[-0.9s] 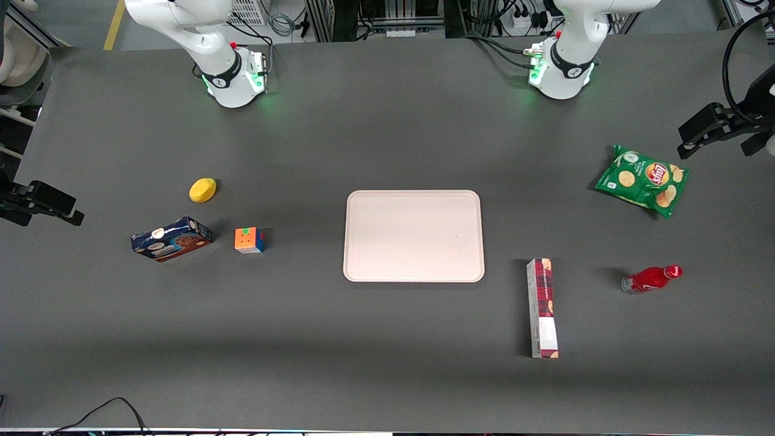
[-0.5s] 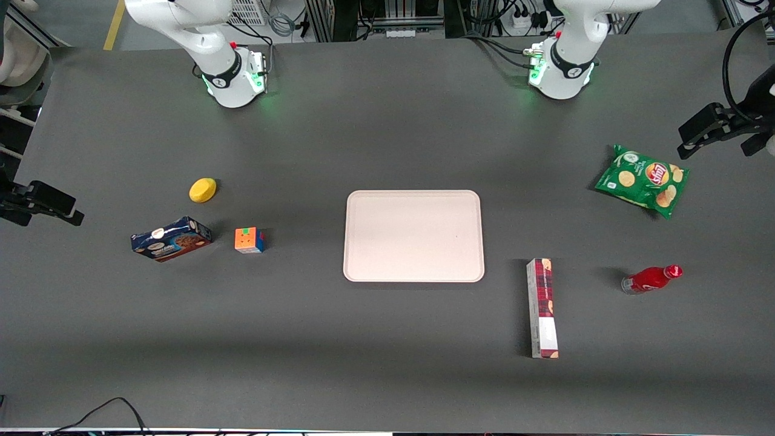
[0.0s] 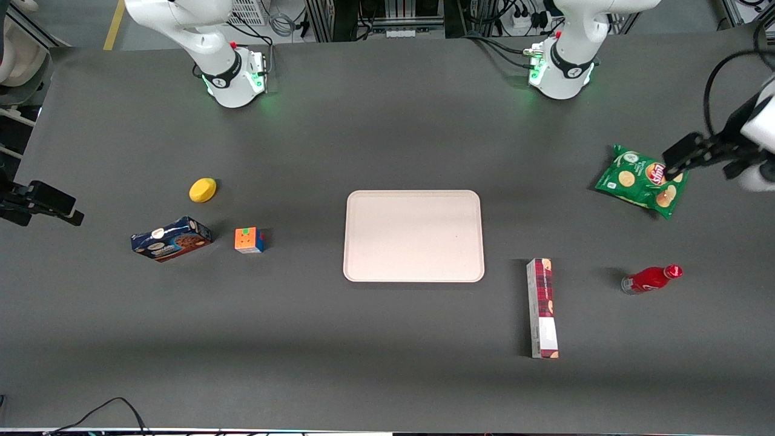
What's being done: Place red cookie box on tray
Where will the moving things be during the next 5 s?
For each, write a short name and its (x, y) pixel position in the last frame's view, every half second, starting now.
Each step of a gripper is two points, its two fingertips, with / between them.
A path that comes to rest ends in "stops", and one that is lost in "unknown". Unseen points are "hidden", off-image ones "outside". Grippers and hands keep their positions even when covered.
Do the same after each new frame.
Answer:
red cookie box: (542, 308) (542, 308) (542, 308) (542, 308) (542, 308) (542, 308) (543, 308) (567, 290) (551, 249) (523, 234) (494, 230)
gripper: (665, 178)/(721, 176) (609, 241)/(657, 243) (567, 279)/(608, 283) (548, 295)/(585, 299) (532, 303)/(568, 305) (528, 305)/(550, 306) (536, 307)/(543, 307) (564, 289)/(570, 290) (557, 242)/(564, 243) (500, 242)/(507, 242) (464, 225)/(469, 225)

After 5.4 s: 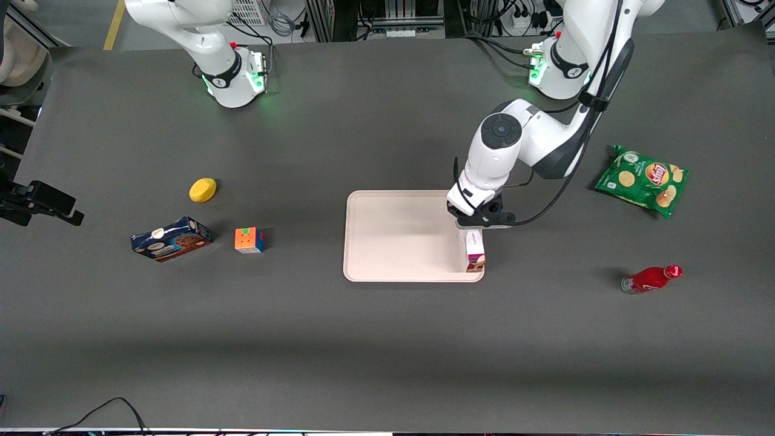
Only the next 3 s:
gripper: (465, 221)/(471, 221) (461, 224)/(467, 224) (460, 227)/(469, 226) (454, 237)/(488, 235) (527, 244)/(570, 240) (639, 213)/(691, 207) (683, 187)/(742, 187)

